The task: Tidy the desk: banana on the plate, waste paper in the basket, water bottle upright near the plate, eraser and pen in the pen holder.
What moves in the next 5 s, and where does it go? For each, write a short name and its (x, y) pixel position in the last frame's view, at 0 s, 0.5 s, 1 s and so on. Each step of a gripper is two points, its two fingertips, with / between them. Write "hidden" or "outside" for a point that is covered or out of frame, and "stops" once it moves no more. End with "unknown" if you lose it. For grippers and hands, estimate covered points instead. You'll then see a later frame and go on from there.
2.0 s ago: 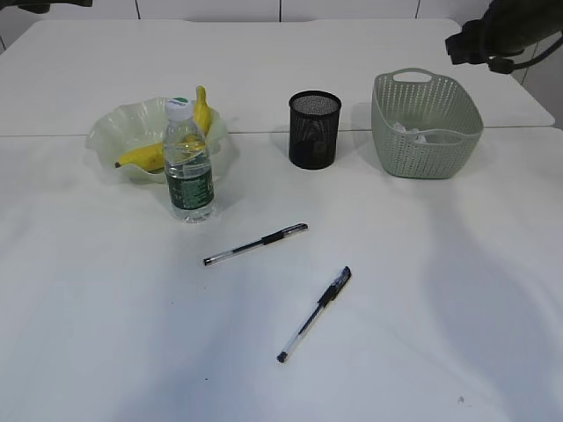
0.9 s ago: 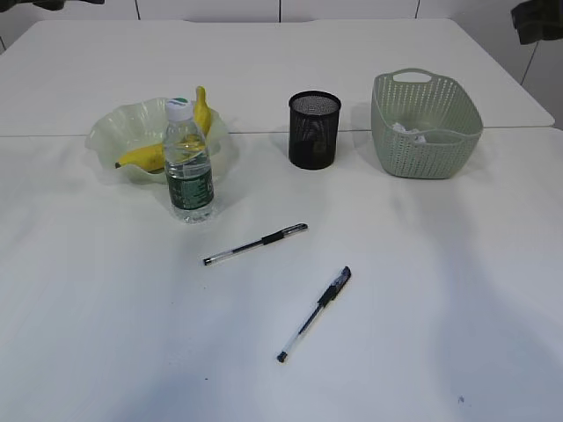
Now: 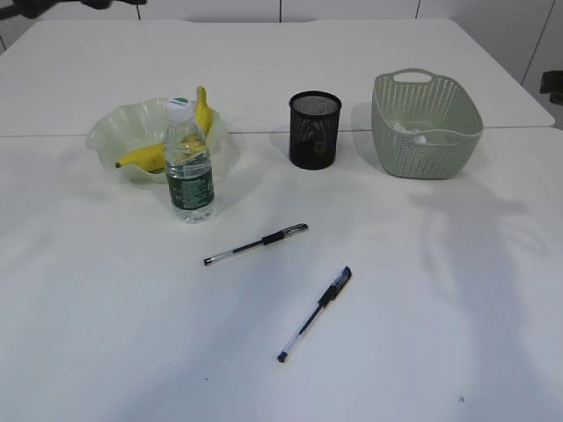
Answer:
robot's left gripper: outside (190, 28)/(212, 40) (237, 103)/(255, 115) (246, 150)/(262, 161) (230, 149)/(247, 159) (217, 163)/(234, 173) (232, 188)/(257, 203) (252, 206)/(276, 222) (254, 208)/(278, 224) (263, 212)/(280, 222) (256, 193)/(281, 207)
robot's right gripper: (558, 97)/outside (554, 142)/outside stops

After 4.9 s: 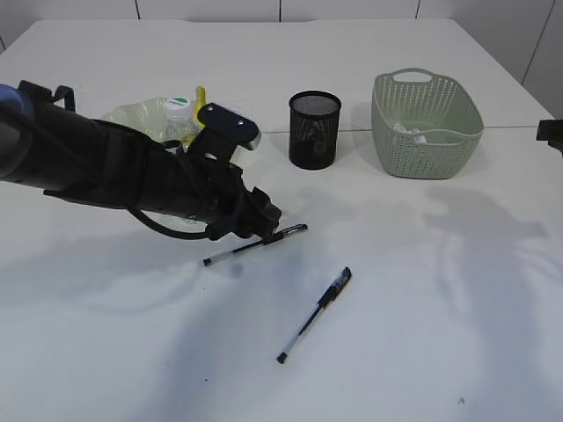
robot's left gripper: (255, 198)/(277, 211) (267, 184)/(295, 199) (272, 211)/(298, 227) (273, 212)/(298, 229) (272, 213)/(297, 230) (269, 212)/(294, 229) (269, 212)/(294, 229) (268, 219)/(292, 237) (273, 224)/(296, 241) (278, 227)/(299, 242) (279, 228)/(297, 241)

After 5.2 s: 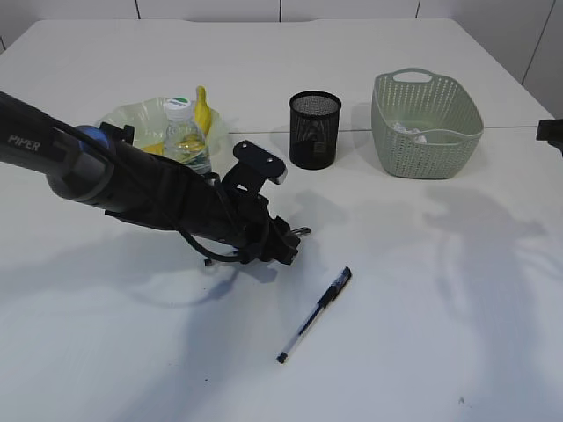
clear pen with black cap: (258, 246) (259, 247) (259, 247) (259, 248) (262, 252) (266, 256) (269, 258) (269, 258) (268, 259) (269, 264) (273, 273)
robot's left gripper: (280, 229)/(296, 240) (281, 229)/(296, 240) (282, 231)/(294, 240) (282, 231)/(294, 240) (286, 232)/(295, 239) (291, 234)/(296, 237) (293, 234)/(296, 236) (293, 234)/(296, 235) (291, 236)/(297, 239) (292, 245)/(301, 251) (288, 264)/(299, 273)

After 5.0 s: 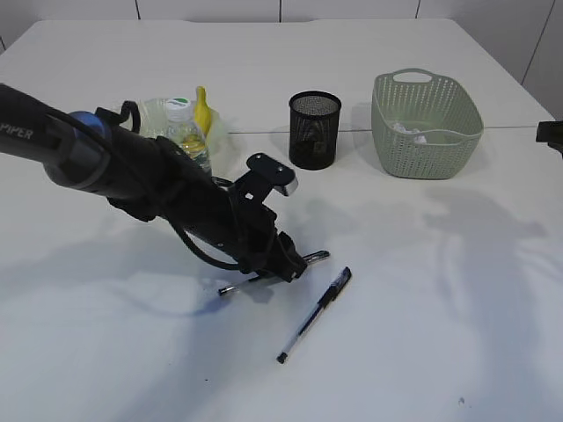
clear pen with black cap: (274, 273) (274, 273) (274, 273) (274, 273) (275, 275) (276, 278) (277, 280) (276, 287) (276, 283) stops
robot's left gripper: (287, 266)/(297, 275) (268, 267)/(278, 279) (258, 264)/(267, 278) (260, 260)/(269, 273) (270, 255)/(280, 266) (282, 262)/(293, 274) (279, 276)/(289, 289) (262, 289)/(269, 305) (264, 273)/(269, 289) (284, 264)/(291, 279) (292, 270)/(299, 285)

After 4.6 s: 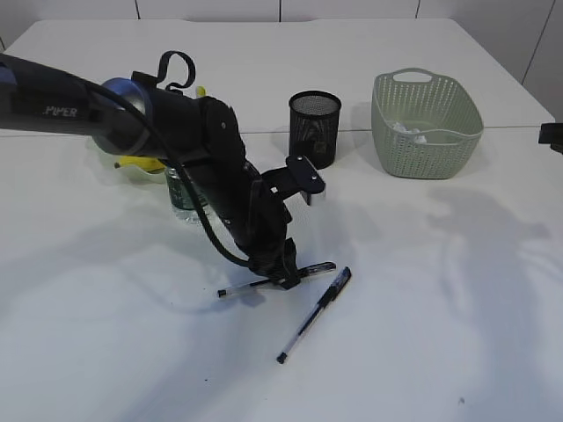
clear pen with black cap: (277, 280) (277, 281) (277, 283) (277, 283) (280, 281) (292, 272) (311, 249) (332, 206) (344, 157) (348, 145) (350, 135)
robot's left gripper: (286, 265)/(293, 280) (292, 270)/(299, 285) (292, 274)/(297, 284) (292, 277)/(293, 280) (296, 276)/(297, 279) (311, 260)/(313, 262) (328, 234)/(330, 236) (344, 194)/(347, 195) (357, 129)/(359, 130) (355, 123)/(358, 124) (358, 112)/(361, 112)

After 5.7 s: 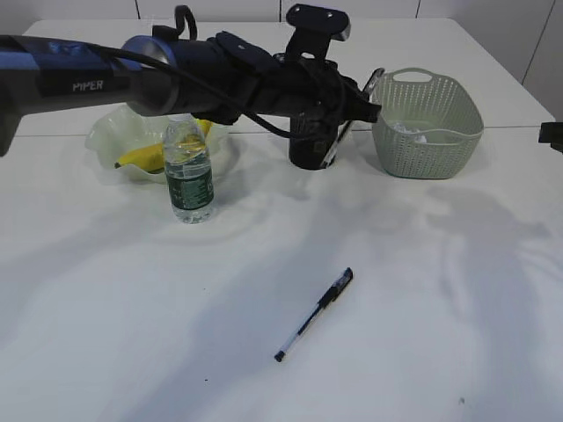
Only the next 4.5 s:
clear pen with black cap: (353, 119) (361, 100) (369, 81) (377, 70) (384, 68) (385, 61) hidden hidden hidden (381, 39)
robot's left gripper: (361, 92)/(364, 93) (368, 45)/(371, 46) (369, 37)/(372, 38) (384, 52)/(387, 54) (391, 52)/(394, 54) (400, 34)/(403, 36) (392, 17)/(395, 19) (388, 7)/(391, 10) outside (390, 6)/(393, 8)

